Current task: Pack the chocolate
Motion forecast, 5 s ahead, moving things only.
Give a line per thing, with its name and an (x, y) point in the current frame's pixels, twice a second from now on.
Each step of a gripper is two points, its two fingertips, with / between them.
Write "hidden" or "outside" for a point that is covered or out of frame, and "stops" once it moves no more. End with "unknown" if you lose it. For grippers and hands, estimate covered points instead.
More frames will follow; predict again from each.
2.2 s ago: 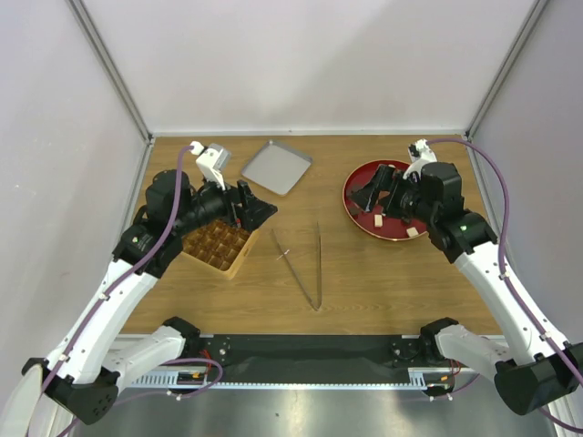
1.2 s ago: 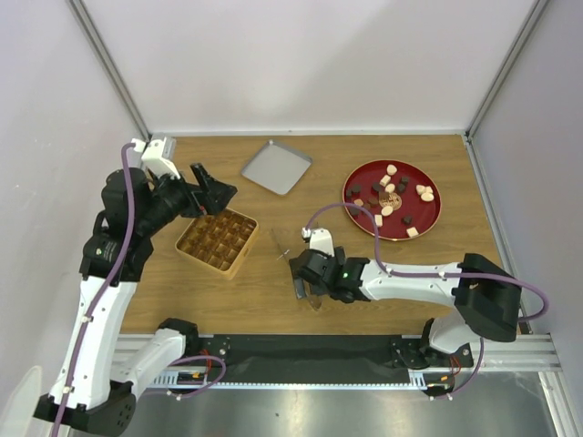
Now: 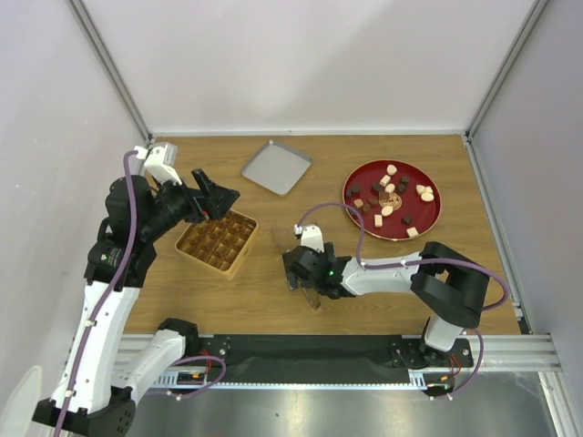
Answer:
metal tongs: (304, 266) (321, 248) (358, 206) (391, 199) (390, 198) (389, 199) (388, 201) (388, 202) (385, 202) (328, 217) (279, 240)
brown square chocolate: (383, 195) (383, 195) hidden hidden hidden hidden hidden hidden hidden (306, 196) (252, 219)
robot's left gripper: (210, 193)/(237, 192) (210, 193)/(238, 192) (213, 194)/(239, 193) (216, 195)/(242, 195) (217, 196)/(243, 196) (218, 197)/(244, 196) (218, 196)/(244, 196) (218, 196)/(245, 195) (218, 196)/(244, 196) (194, 185)/(224, 179) (176, 178)/(205, 168)
robot's right gripper: (293, 276)/(320, 268) (297, 260)/(318, 251) (346, 210)/(367, 207) (385, 210)/(400, 211) (385, 207)/(399, 207) (383, 205)/(396, 206) (384, 209)/(398, 210) (384, 209)/(395, 210) (387, 207)/(397, 208) (325, 219)/(335, 216) (264, 248)/(272, 242)

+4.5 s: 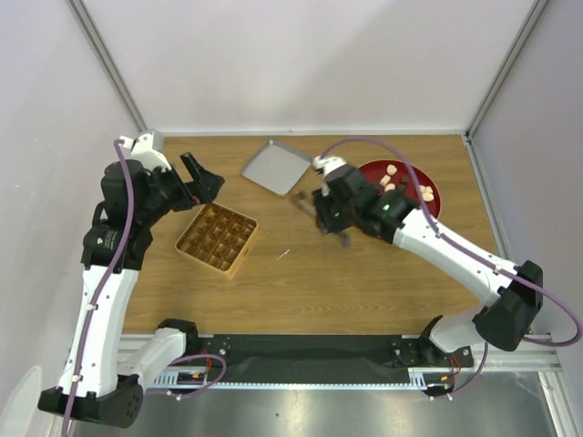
metal tongs: (322, 219) (276, 242) (264, 242) (262, 237) (262, 236) (278, 226) (371, 215) (397, 216) (393, 222) stops
brown square chocolate: (299, 198) (248, 221) (240, 221) (241, 217) (239, 220) stops
robot's left gripper: (192, 186)/(222, 178) (176, 178)/(205, 168) (180, 181)/(209, 171) (181, 183)/(210, 173) (182, 183)/(211, 174) (184, 183)/(212, 174) (208, 201)/(234, 194) (214, 200)/(238, 195) stops
robot's right gripper: (318, 222)/(327, 218) (263, 248)/(272, 242) (257, 246)/(265, 240) (258, 241)/(267, 235) (256, 243)/(268, 235) (263, 239)/(275, 231) (374, 211)/(388, 211) (394, 232)/(408, 235) (388, 225)/(401, 229) (384, 230)/(396, 233) (384, 229)/(392, 230)

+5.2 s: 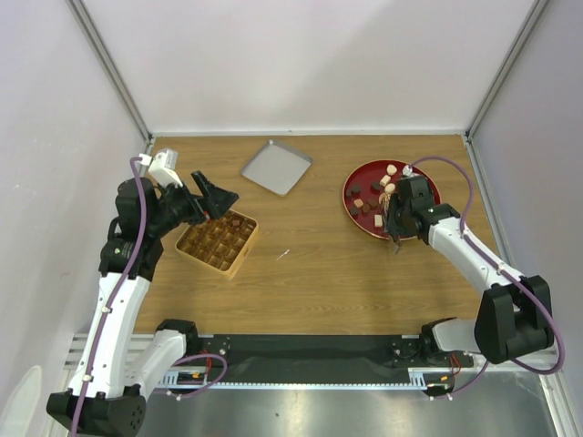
metal tongs: (391, 225) (353, 202) (270, 241) (267, 246) (268, 247) (294, 224) (357, 218) (394, 232) (389, 239) (387, 238) (378, 233)
white rectangular chocolate: (378, 220) (378, 220) (378, 220) (378, 220) (378, 220) hidden (378, 220) (378, 220) (378, 220) (378, 220) (367, 213)
robot's left gripper: (213, 199)/(237, 195) (200, 192)/(227, 186) (178, 186)/(209, 178) (180, 187)/(210, 179) (182, 189)/(212, 181) (184, 188)/(213, 181) (191, 189)/(220, 183) (198, 194)/(225, 188) stops
robot's right gripper: (386, 227)/(394, 229) (349, 206)/(356, 206) (271, 242)/(277, 240) (264, 249)/(271, 246) (264, 253)/(274, 247) (271, 239)/(282, 233) (370, 208)/(382, 208) (387, 239)/(399, 240) (384, 239)/(397, 240) (382, 239)/(394, 240) (382, 234)/(391, 235)

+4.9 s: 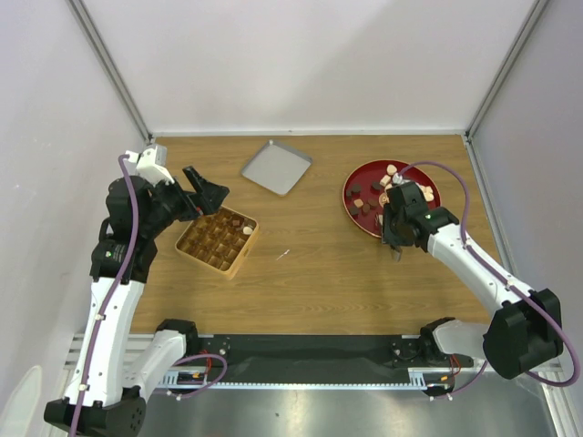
metal tongs: (388, 238) (335, 211) (278, 220) (239, 227) (242, 230) (257, 221) (345, 214) (387, 211) (386, 210) (384, 208) (380, 205)
white rectangular chocolate: (380, 219) (315, 186) (256, 197) (216, 206) (220, 211) (224, 216) stops
robot's left gripper: (200, 194)/(227, 188) (196, 193)/(223, 186) (175, 184)/(205, 178) (175, 187)/(206, 180) (176, 187)/(206, 180) (176, 187)/(206, 180) (183, 191)/(212, 184) (190, 190)/(217, 183) stops
robot's right gripper: (384, 239)/(392, 239) (330, 215)/(338, 214) (254, 228)/(261, 224) (240, 234)/(247, 229) (241, 237)/(250, 231) (246, 232)/(255, 226) (340, 206)/(352, 204) (388, 216)/(400, 217) (382, 212)/(393, 213) (380, 210)/(391, 211) (380, 205)/(389, 205)

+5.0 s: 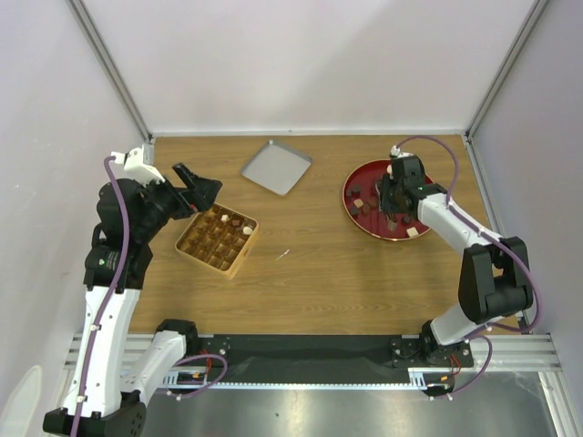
metal tongs: (384, 206) (315, 195) (241, 222) (236, 229) (236, 231) (270, 213) (352, 210) (391, 223) (388, 228) (382, 229) (380, 223)
dark square chocolate: (377, 187) (294, 167) (212, 200) (209, 208) (210, 215) stops
robot's left gripper: (192, 189)/(219, 182) (187, 188)/(215, 181) (179, 188)/(208, 181) (178, 188)/(208, 181) (179, 189)/(208, 182) (180, 189)/(209, 181) (188, 190)/(216, 184) (193, 191)/(220, 184) stops
robot's right gripper: (381, 206)/(389, 206) (320, 197)/(328, 195) (242, 227)/(248, 223) (235, 236)/(242, 232) (235, 239)/(244, 232) (247, 212)/(257, 206) (367, 212)/(380, 211) (385, 228)/(397, 229) (383, 235)/(395, 236) (378, 232)/(390, 232) (376, 224)/(385, 225)

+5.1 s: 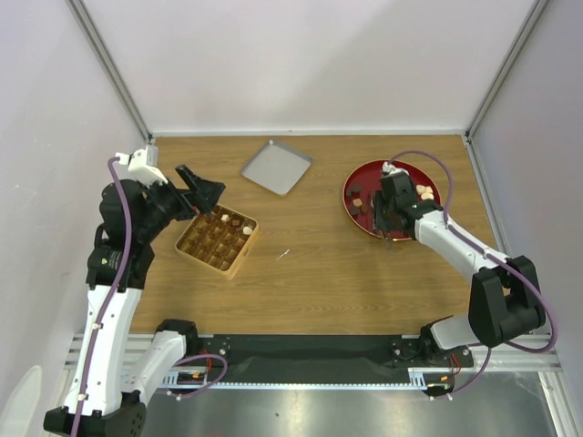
metal tongs: (380, 221) (360, 210) (282, 234) (266, 261) (268, 259) (285, 246) (370, 217) (373, 222) (353, 224) (327, 224) (310, 224)
brown chocolate: (372, 200) (346, 184) (254, 208) (236, 241) stops
brown chocolate: (364, 208) (364, 208) (364, 208) (364, 208) (364, 208) (364, 208) (364, 208) (364, 208) (340, 205) (308, 201) (287, 198)
robot's right gripper: (376, 223)/(385, 223) (367, 209)/(376, 209) (278, 240)/(285, 237) (264, 267)/(271, 262) (264, 265)/(274, 259) (273, 249)/(284, 243) (367, 218)/(378, 218) (370, 226)/(381, 226) (369, 230)/(378, 230) (367, 226)/(376, 226) (282, 240)/(290, 236)

